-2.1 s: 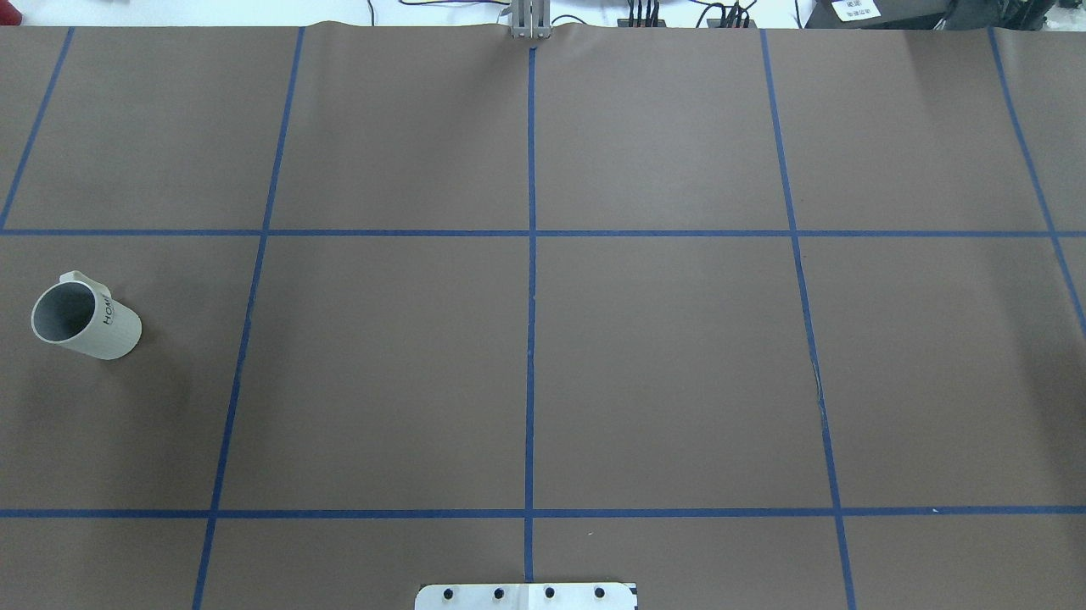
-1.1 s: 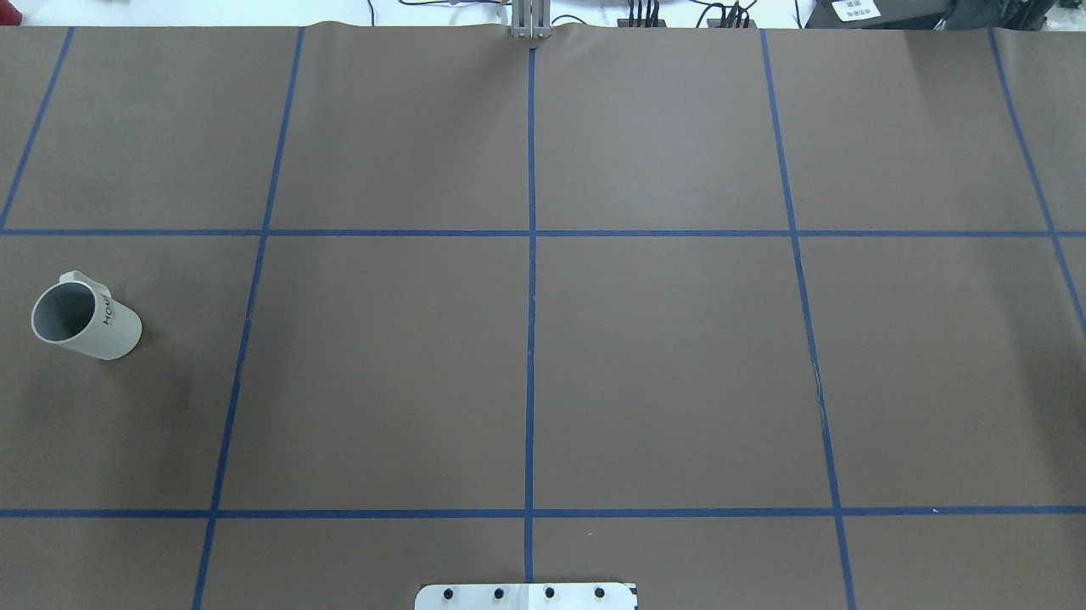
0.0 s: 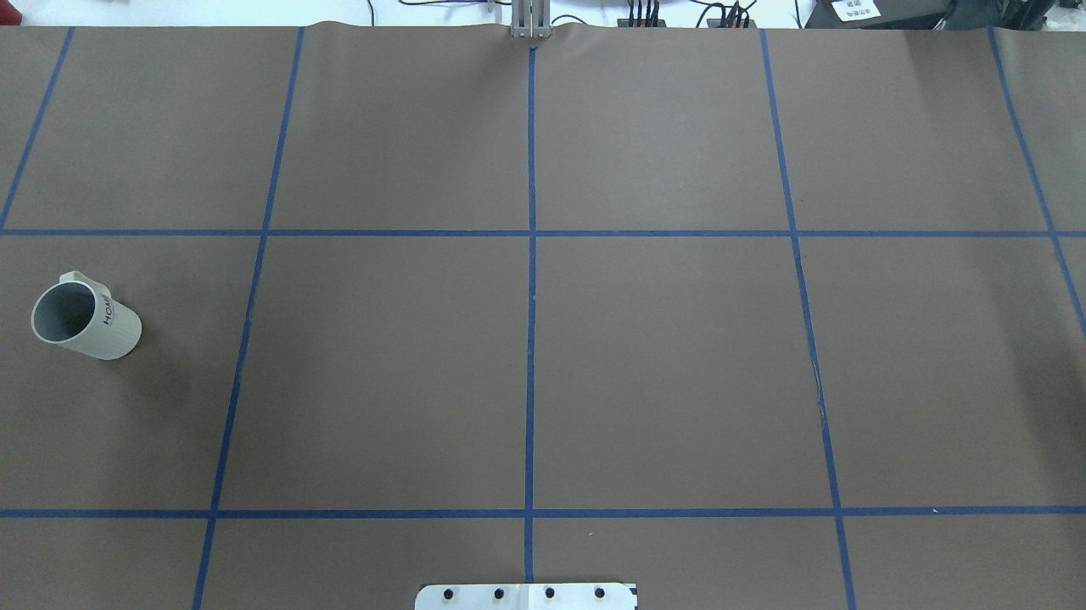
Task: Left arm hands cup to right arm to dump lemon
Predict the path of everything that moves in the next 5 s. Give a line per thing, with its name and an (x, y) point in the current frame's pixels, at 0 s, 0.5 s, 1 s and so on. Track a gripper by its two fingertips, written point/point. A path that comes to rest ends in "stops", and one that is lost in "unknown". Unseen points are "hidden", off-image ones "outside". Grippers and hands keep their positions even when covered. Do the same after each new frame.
white mug: (87, 317) (87, 317) (87, 317) (87, 317) (87, 317) (87, 317) (91, 312) (87, 274) (126, 227) (166, 180) (246, 153)
robot's left gripper: outside outside outside/(32, 297) outside/(52, 311) (3, 324)/(65, 320) (33, 317)/(69, 315) (55, 315)/(57, 314) (48, 278)/(51, 277) (73, 231)/(76, 230) (112, 190)/(115, 189) (247, 152)/(249, 150)
robot's right gripper: outside outside outside outside outside outside outside outside (979, 119)/(1043, 108) (812, 119)/(877, 113) (718, 117)/(780, 98)

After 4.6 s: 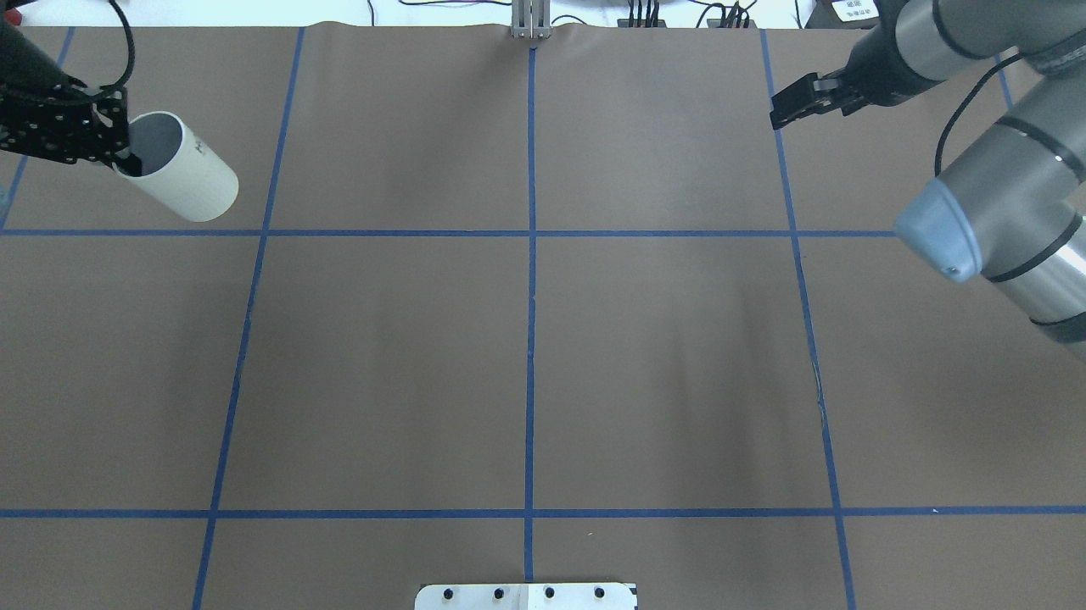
white mug: (178, 166) (275, 148) (371, 130) (467, 112) (509, 138) (544, 169) (570, 191) (578, 198) stops
robot's left gripper: (136, 175)/(139, 174) (290, 149)/(293, 147) (396, 128)/(398, 127) (440, 121)/(442, 120) (480, 136)/(483, 134) (516, 179)/(519, 178) (536, 201)/(538, 200) (544, 210)/(547, 209) (550, 212)/(553, 210) (557, 220)/(560, 219) (549, 226)/(572, 214)
robot's right gripper: (777, 122)/(840, 110) (701, 117)/(763, 97) (632, 155)/(692, 128) (574, 217)/(635, 182) (553, 240)/(615, 204) (550, 241)/(613, 205) (552, 239)/(615, 202) (555, 234)/(618, 197) stops

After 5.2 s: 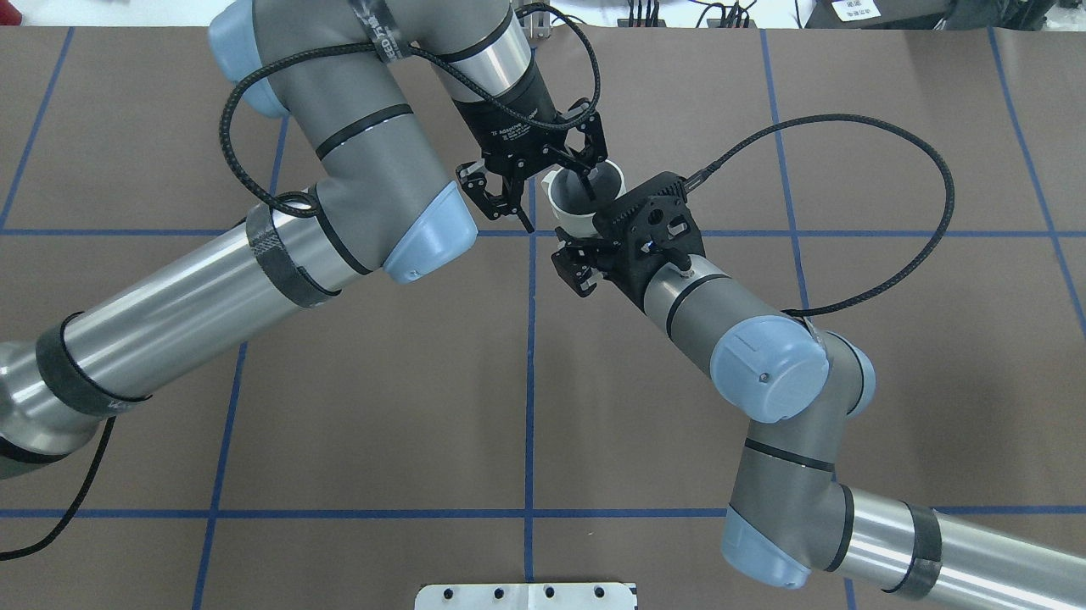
white mug: (585, 202) (629, 156) (762, 146) (881, 142) hidden hidden hidden hidden hidden hidden hidden
robot's left gripper: (535, 224)/(585, 198) (498, 170)/(570, 130) (453, 154)/(524, 127) (436, 154)/(506, 131) (436, 153)/(506, 131) (438, 152)/(509, 129) (440, 149)/(510, 126) stops
robot's right gripper: (560, 230)/(616, 197) (593, 193)/(650, 163) (712, 153)/(774, 125) (854, 186)/(919, 158) (987, 251)/(1043, 229) outside outside outside outside outside outside

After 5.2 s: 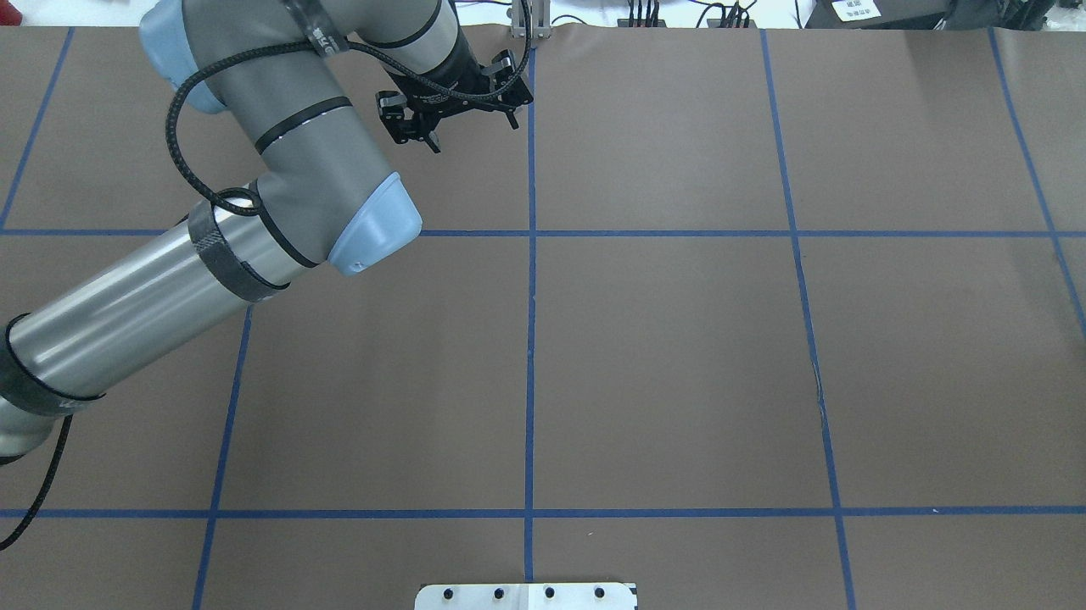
robot's left gripper: (440, 144)/(510, 123) (441, 147)/(511, 126) (445, 152)/(515, 133) (449, 156)/(519, 137) (448, 156)/(517, 137) (449, 158)/(518, 139) (447, 157)/(517, 139) (447, 157)/(516, 138) (451, 163)/(521, 145) stops

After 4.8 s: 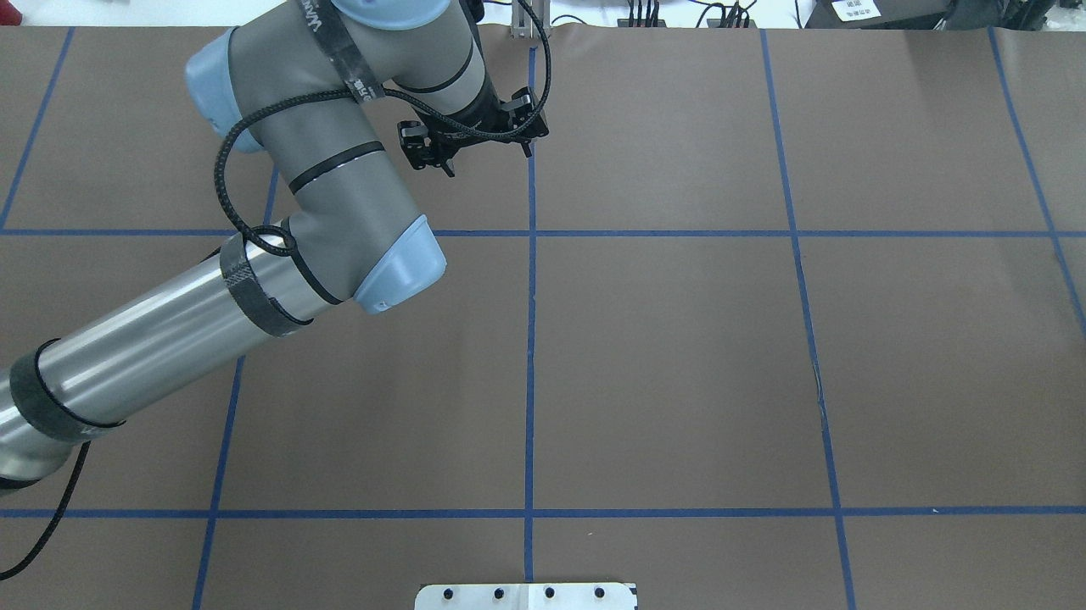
white mug: hidden hidden hidden hidden hidden (916, 25) (802, 61) (688, 98) (586, 130) stops
robot's left gripper: (454, 168)/(524, 151) (455, 169)/(524, 152) (453, 171)/(522, 154) (453, 170)/(522, 153) (451, 165)/(521, 147) (440, 151)/(509, 131) (422, 124)/(491, 100) (431, 103)/(498, 69) (455, 108)/(520, 65) (475, 127)/(541, 83) (501, 156)/(565, 117)
robot's right gripper: outside outside outside outside (1078, 12)/outside (856, 10)/(914, 1) (699, 96)/(761, 71) (605, 154)/(667, 124) (569, 161)/(631, 132) stops

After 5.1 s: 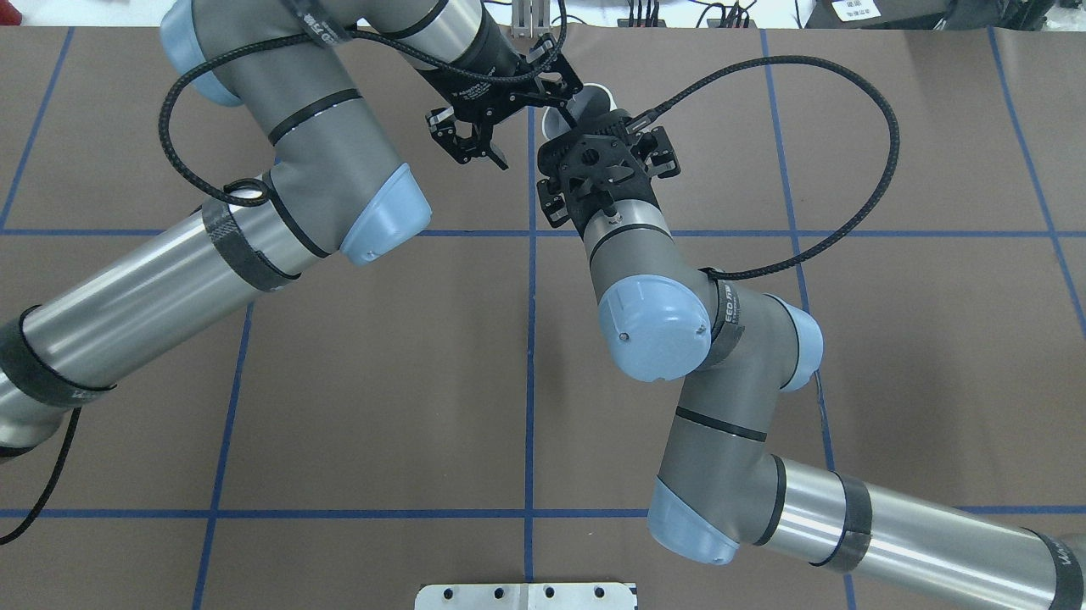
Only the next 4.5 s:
white mug: (580, 125) (580, 125) (580, 126) (581, 127) (581, 127) (568, 118) (500, 73) (432, 29) (262, 48) (137, 126)
robot's left gripper: (504, 159)/(568, 121) (519, 169)/(575, 136) (532, 165)/(569, 143) (541, 160)/(569, 144) (555, 152)/(562, 149) (553, 144)/(556, 142) (499, 74)/(502, 72) (399, 29)/(402, 27) (227, 42)/(230, 42) (98, 118)/(101, 118)
robot's right gripper: (563, 157)/(625, 128) (563, 157)/(626, 129) (564, 158)/(626, 130) (562, 159)/(625, 131) (563, 161)/(626, 133) (561, 165)/(630, 134) (560, 165)/(630, 134) (567, 150)/(636, 118) (640, 116)/(706, 90) (773, 113)/(842, 97)

